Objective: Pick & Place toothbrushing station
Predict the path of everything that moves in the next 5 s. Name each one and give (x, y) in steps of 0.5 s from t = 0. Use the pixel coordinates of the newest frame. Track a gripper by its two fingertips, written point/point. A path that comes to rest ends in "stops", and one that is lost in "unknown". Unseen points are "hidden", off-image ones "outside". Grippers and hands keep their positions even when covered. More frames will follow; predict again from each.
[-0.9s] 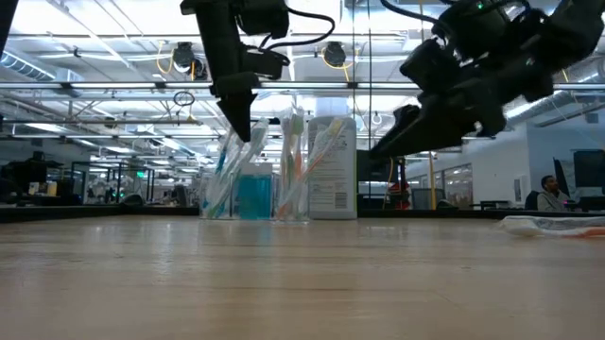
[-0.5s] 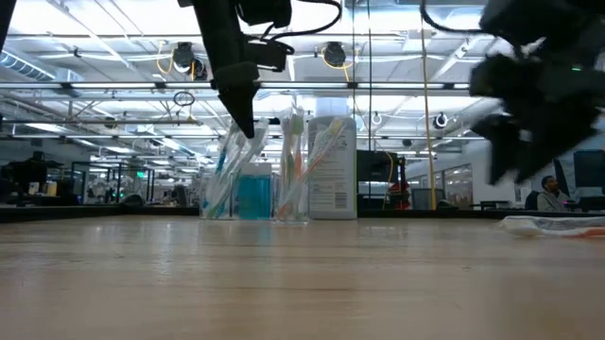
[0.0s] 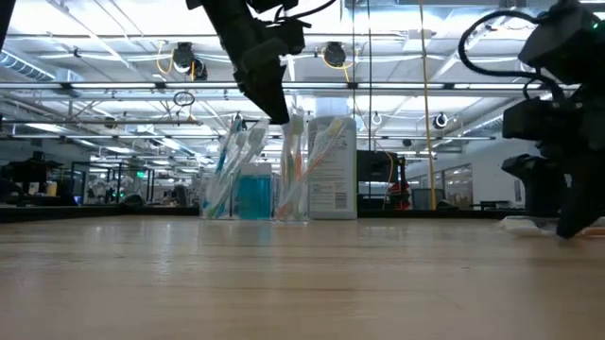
wrapped orange toothbrush: (560, 227) (563, 217) (474, 106) (418, 42) (415, 47) (383, 58) (306, 80) (242, 105) (230, 143) (222, 165) (222, 164)
robot's left gripper: (282, 123)/(286, 122) (285, 121)/(289, 120) (341, 75)/(341, 68) (400, 25)/(407, 15) (412, 9)/(418, 1) (408, 21)/(409, 20) (313, 28)/(314, 27) (254, 76)/(255, 76) (234, 133)/(237, 132) (230, 145)/(233, 144) (221, 140)/(231, 137)
robot's right gripper: (564, 238)/(533, 234) (513, 215)/(511, 215) outside outside outside outside/(397, 7) (393, 14)/(391, 28) (393, 16)/(390, 30) (392, 20)/(390, 34) (390, 28)/(388, 41) (393, 45)/(391, 56)

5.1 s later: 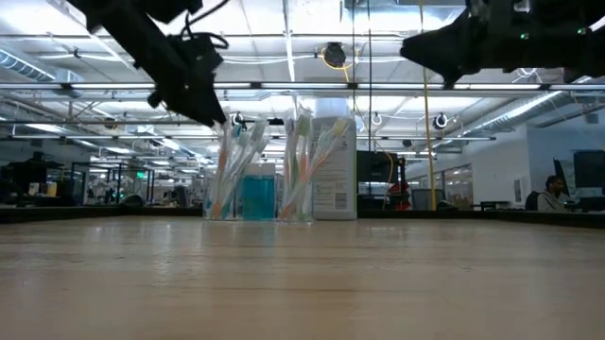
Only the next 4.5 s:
robot's left gripper: (217, 126)/(228, 123) (183, 50)/(187, 41) (155, 62)/(155, 53) (150, 73)/(148, 65) (156, 85)/(154, 78) stops
robot's right gripper: (400, 42)/(398, 50) (454, 24)/(454, 25) (502, 29)/(502, 29) (498, 61)/(498, 62) (497, 68)/(497, 68) (498, 80)/(497, 80) stops

